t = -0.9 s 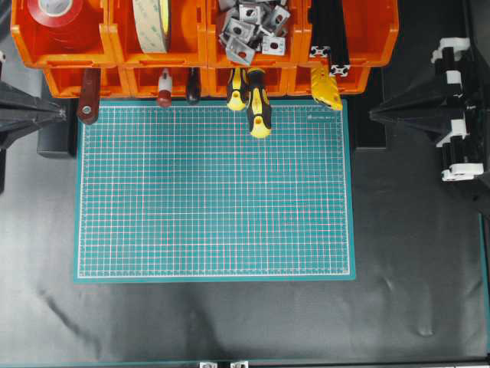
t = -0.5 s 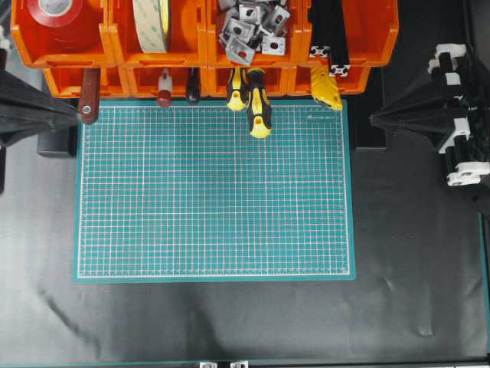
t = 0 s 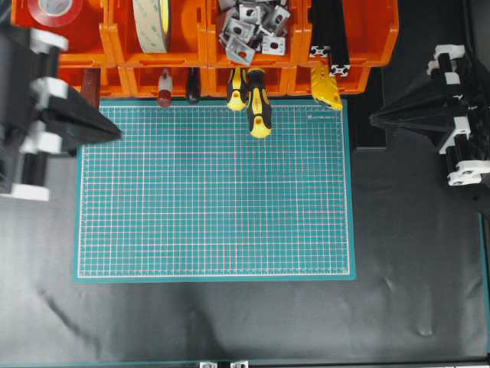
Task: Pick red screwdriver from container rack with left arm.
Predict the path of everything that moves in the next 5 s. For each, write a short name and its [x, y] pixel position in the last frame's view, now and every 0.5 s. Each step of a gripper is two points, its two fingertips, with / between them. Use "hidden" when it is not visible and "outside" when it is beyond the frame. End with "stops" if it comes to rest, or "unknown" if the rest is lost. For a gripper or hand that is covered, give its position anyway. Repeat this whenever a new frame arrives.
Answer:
red screwdriver: [165, 78] [165, 78] [165, 78] [165, 78] [165, 78] [165, 78] [165, 78] [165, 78] [165, 78] [165, 77] [169, 98]
robot's left gripper: [123, 131]/[122, 137] [165, 129]/[165, 135] [168, 125]/[168, 129] [161, 123]/[161, 128] [160, 110]/[160, 118] [181, 95]/[177, 143] [177, 78]/[175, 126] [168, 72]/[168, 121] [165, 71]/[166, 119] [166, 78]/[168, 110] [168, 82]/[170, 107]
robot's right gripper: [375, 123]/[374, 114] [375, 123]/[374, 115] [378, 123]/[376, 114] [394, 122]/[392, 113] [396, 129]/[394, 120] [395, 142]/[393, 134] [403, 147]/[400, 138] stops

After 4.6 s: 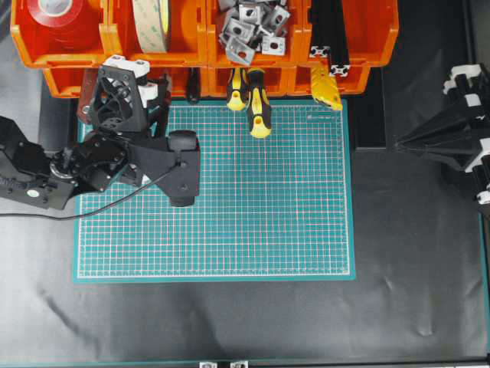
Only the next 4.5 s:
red screwdriver: [165, 77] [170, 103] [175, 128] [190, 167] [219, 225] [226, 194] [231, 184] [227, 185] [224, 188] [221, 189]
robot's left gripper: [167, 78]/[168, 110] [170, 84]/[171, 106] [169, 101]/[171, 121] [173, 206]/[174, 226] [212, 248]/[208, 265] [224, 209]/[218, 224] [231, 192]/[226, 208] [230, 183]/[221, 228] [194, 177]/[197, 228] [138, 165]/[137, 224]
robot's right gripper: [402, 151]/[399, 142] [401, 151]/[399, 142] [401, 151]/[399, 142] [401, 151]/[399, 142] [406, 150]/[403, 141] [423, 141]/[420, 133] stops

